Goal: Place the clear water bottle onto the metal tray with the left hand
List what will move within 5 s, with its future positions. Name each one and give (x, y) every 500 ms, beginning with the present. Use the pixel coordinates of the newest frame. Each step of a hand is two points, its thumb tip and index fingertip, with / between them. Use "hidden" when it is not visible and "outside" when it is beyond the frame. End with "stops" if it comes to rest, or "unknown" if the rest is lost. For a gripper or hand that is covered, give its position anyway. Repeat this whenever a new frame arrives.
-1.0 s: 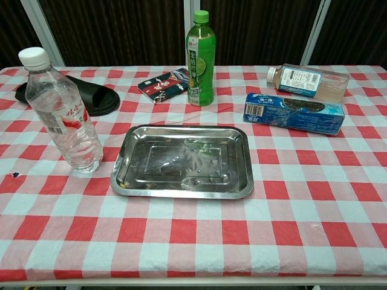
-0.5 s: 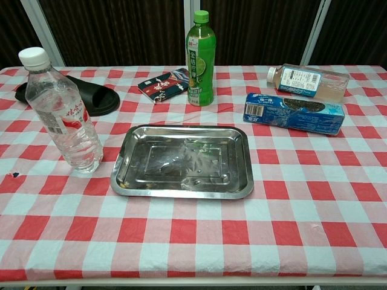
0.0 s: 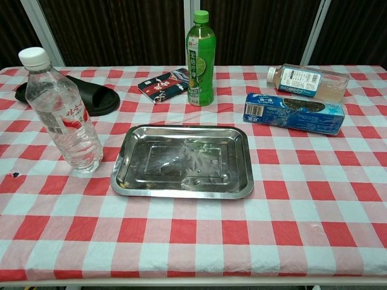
clear water bottle: (64, 117) (64, 117) (64, 117) (66, 116) (64, 103) (84, 91) (112, 77) (94, 81) (103, 42) (120, 60) (104, 52)
left robot hand: outside (24, 136)/(3, 77) (67, 126)/(44, 71) (94, 124)/(82, 81) (95, 104)/(78, 73) (116, 88)/(98, 64) (144, 77)/(127, 53) (125, 81)/(109, 58) (134, 37)/(114, 12) (152, 61)/(135, 35) (135, 53)/(117, 26)

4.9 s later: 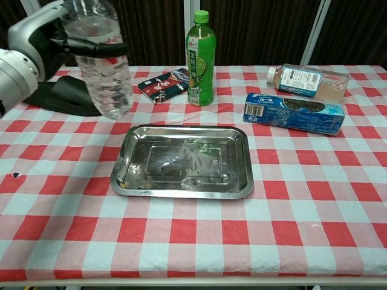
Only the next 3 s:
clear water bottle: (99, 47) (124, 72) (140, 100) (150, 118) (157, 122) stops
left robot hand: (129, 49)/(112, 22) (156, 71)/(139, 44) (171, 100)/(155, 72) (179, 119)/(165, 83) (182, 111)/(170, 58) (179, 35)/(157, 10) (117, 11)/(91, 0)

